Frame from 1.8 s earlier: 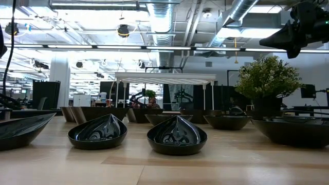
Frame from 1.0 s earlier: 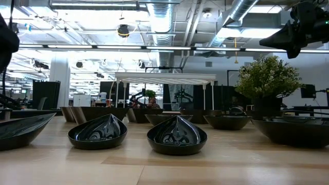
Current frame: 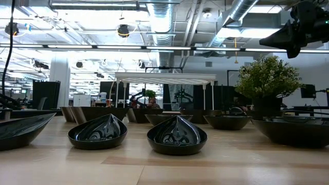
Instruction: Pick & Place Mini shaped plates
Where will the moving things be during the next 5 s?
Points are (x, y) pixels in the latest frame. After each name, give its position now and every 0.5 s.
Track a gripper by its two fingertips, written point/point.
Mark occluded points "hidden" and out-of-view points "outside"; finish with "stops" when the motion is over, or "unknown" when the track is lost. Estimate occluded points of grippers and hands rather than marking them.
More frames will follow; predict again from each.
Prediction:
black teardrop mini plate: hidden hidden hidden hidden hidden hidden (67, 36) (96, 27) (132, 14) (147, 22) (143, 44)
robot's left gripper: outside outside outside outside outside outside (52, 60)/(52, 60) (113, 43)/(113, 42) (131, 26)/(131, 26) (143, 29)/(143, 29) (138, 51)/(138, 51)

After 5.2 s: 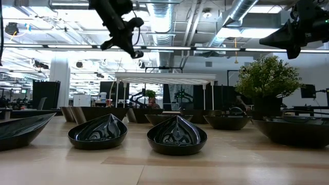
black teardrop mini plate: (138, 54) (132, 67) (132, 69) (132, 69) (132, 69) (132, 69) hidden hidden hidden hidden hidden
robot's left gripper: (134, 61)/(134, 61) (128, 74)/(128, 74) (128, 75)/(128, 75) (129, 75)/(129, 74) (129, 75)/(129, 75) (129, 75)/(129, 75) (129, 75)/(129, 75) (126, 80)/(128, 79) (125, 81)/(130, 78) (119, 63)/(125, 60) (105, 37)/(110, 30)

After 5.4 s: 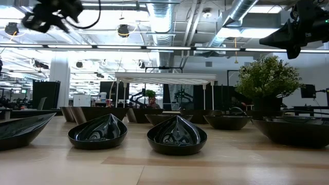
robot's left gripper: (67, 42)/(75, 33) outside/(9, 42) outside outside outside outside outside outside outside outside (7, 86)/(8, 85)

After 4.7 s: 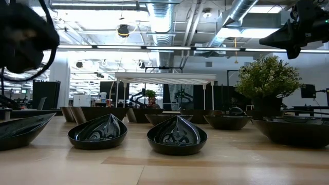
black teardrop mini plate: hidden (95, 28) (110, 28) (133, 28) (139, 42) (133, 57) (129, 65) (127, 69) (125, 71) hidden hidden
robot's left gripper: outside (72, 51)/(72, 51) (121, 43)/(121, 43) (131, 35)/(131, 35) (137, 47)/(137, 47) (131, 63)/(131, 62) (128, 71)/(128, 70) (128, 70)/(128, 70) (128, 70)/(129, 70) (125, 55)/(126, 54) (111, 39)/(113, 35)

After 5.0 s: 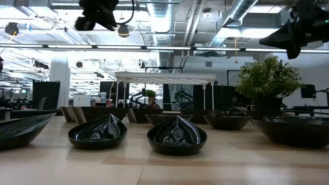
black teardrop mini plate: (19, 132) (19, 132) (19, 132) (19, 132) (19, 132) (19, 132) (19, 132) (17, 133) (20, 117) (68, 62) (121, 34)
robot's left gripper: (113, 38)/(115, 35) (71, 54)/(81, 43) (2, 76)/(24, 63) (0, 119)/(24, 109) (21, 135)/(43, 124) (24, 141)/(44, 132) (22, 152)/(42, 144) (20, 159)/(40, 151) (33, 151)/(34, 150) (81, 81)/(81, 80) (127, 48)/(127, 48)

